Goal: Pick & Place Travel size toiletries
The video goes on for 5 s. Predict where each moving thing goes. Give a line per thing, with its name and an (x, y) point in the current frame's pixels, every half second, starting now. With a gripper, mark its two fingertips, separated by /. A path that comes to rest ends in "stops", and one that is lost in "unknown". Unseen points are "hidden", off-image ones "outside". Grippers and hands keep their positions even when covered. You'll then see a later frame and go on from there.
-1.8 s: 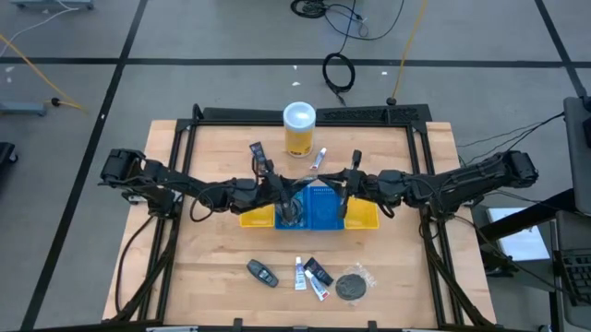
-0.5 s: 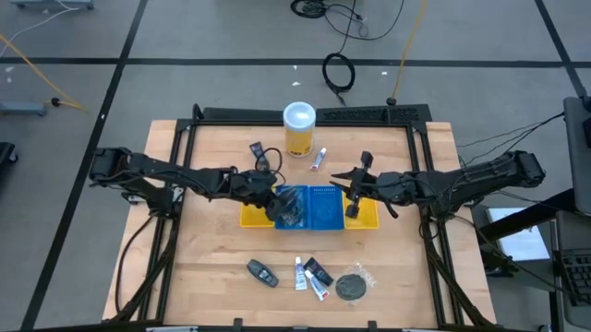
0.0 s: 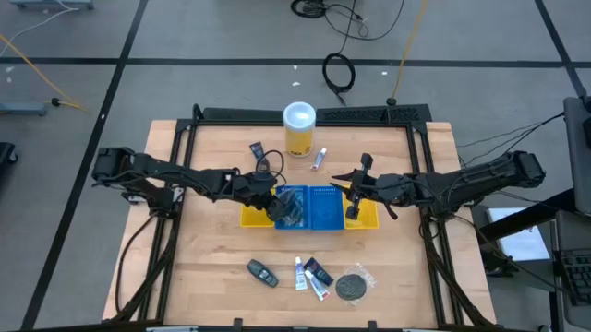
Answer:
robot's left gripper: (284, 206)/(285, 207) (283, 206)/(286, 209) (285, 203)/(290, 209) (284, 213)/(284, 225) (274, 245)/(270, 259) (263, 259)/(259, 272) (261, 262)/(258, 275) (264, 260)/(262, 276) (261, 260)/(256, 282) stops

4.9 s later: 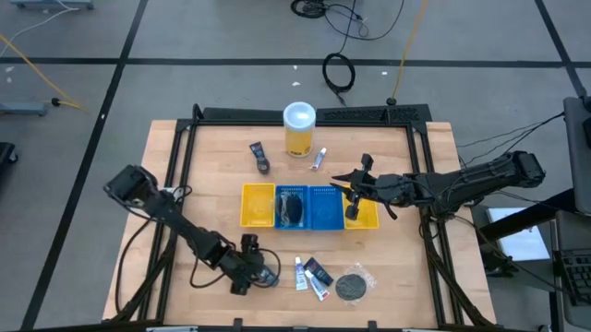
dark roll-on deodorant bottle: (262, 273) (266, 269) (271, 265) (280, 226) (292, 199) (305, 191) (311, 195) (312, 196) (312, 196) (312, 196) (322, 191)
robot's left gripper: (263, 259)/(259, 280) (264, 267)/(261, 280) (270, 260)/(268, 273) (280, 222)/(281, 235) (293, 187)/(297, 200) (305, 184)/(309, 197) (311, 189)/(314, 202) (311, 190)/(314, 204) (311, 189)/(314, 203) (309, 189)/(313, 203) (297, 178)/(306, 196)
robot's right gripper: (331, 182)/(332, 178) (331, 182)/(332, 178) (331, 183)/(332, 178) (330, 184)/(332, 179) (327, 195)/(328, 190) (318, 200)/(319, 188) (308, 202)/(310, 185) (308, 203)/(309, 190) (308, 204)/(309, 190) (309, 204)/(309, 191) (315, 196)/(317, 182)

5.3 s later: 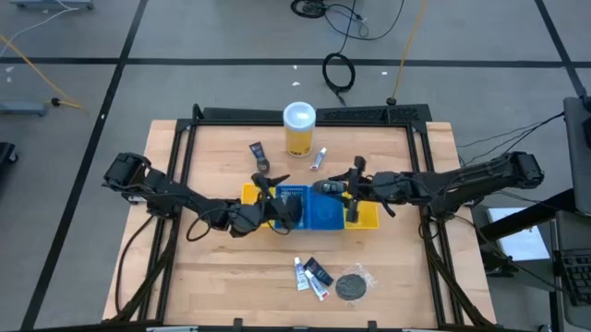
dark roll-on deodorant bottle: (330, 187) (356, 192) (364, 198) hidden hidden hidden (359, 197) stops
robot's left gripper: (291, 175)/(302, 193) (288, 168)/(299, 185) (289, 164)/(299, 180) (288, 164)/(298, 180) (287, 163)/(297, 179) (285, 161)/(296, 177) (266, 150)/(278, 162) (262, 149)/(275, 159) (257, 155)/(270, 165) (260, 158)/(272, 168) (260, 160)/(272, 170)
robot's right gripper: (326, 192)/(329, 180) (350, 194)/(353, 183) (358, 203)/(361, 193) (355, 201)/(358, 191) (352, 202)/(358, 185) (342, 198)/(347, 182) (336, 192)/(341, 176) stops

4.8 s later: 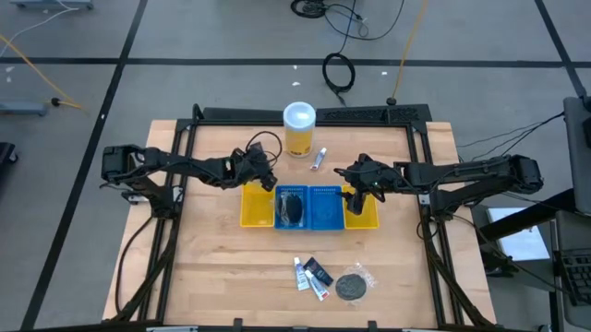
dark roll-on deodorant bottle: hidden hidden (271, 161) (271, 160) (271, 159) (272, 159) (272, 158) (271, 158) (271, 159) (272, 160) (282, 166)
robot's left gripper: (260, 160)/(272, 169) (262, 162)/(270, 169) (268, 166)/(269, 167) (266, 166)/(272, 171) (268, 160)/(277, 168) (268, 155)/(278, 162) (269, 152)/(279, 159) (270, 151)/(280, 157) (274, 153)/(279, 157) (275, 153)/(280, 157) (285, 155)/(289, 159)

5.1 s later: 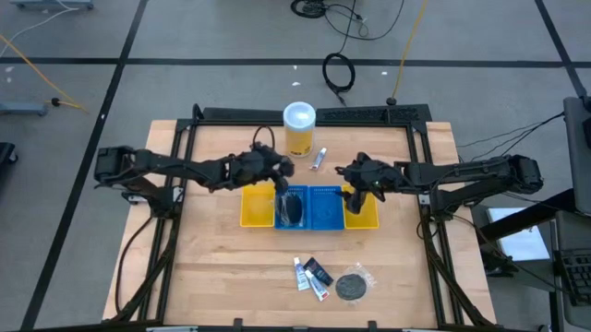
dark roll-on deodorant bottle: (286, 169) (299, 184) (302, 188) (302, 189) (302, 190) (310, 192) (325, 193) (338, 196) (349, 201) (357, 207) (356, 208)
robot's left gripper: (290, 159)/(294, 164) (305, 177)/(307, 185) (308, 181)/(310, 188) (309, 183)/(310, 191) (309, 184)/(310, 192) (308, 178)/(311, 191) (301, 170)/(306, 186) (297, 170)/(302, 183) stops
robot's right gripper: (333, 191)/(338, 174) (324, 196)/(325, 178) (310, 200)/(310, 181) (302, 200)/(301, 183) (300, 199)/(299, 187) (300, 200)/(300, 188) (307, 197)/(308, 186) (338, 199)/(340, 189) (351, 206)/(353, 196) (355, 213)/(356, 203) (355, 214)/(357, 205)

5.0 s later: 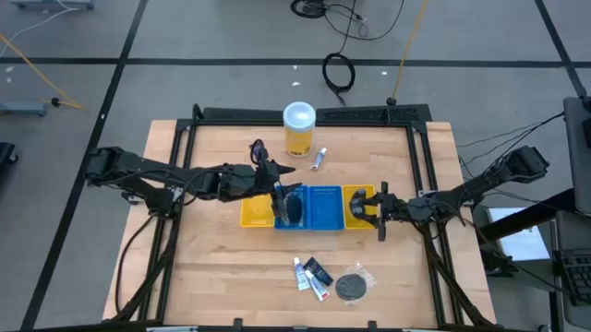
robot's right gripper: (355, 214)/(357, 205) (356, 215)/(357, 204) (356, 216)/(357, 204) (356, 216)/(357, 205) (358, 235)/(356, 226) (375, 265)/(371, 259) (381, 274)/(381, 269) (380, 281)/(381, 278) stops

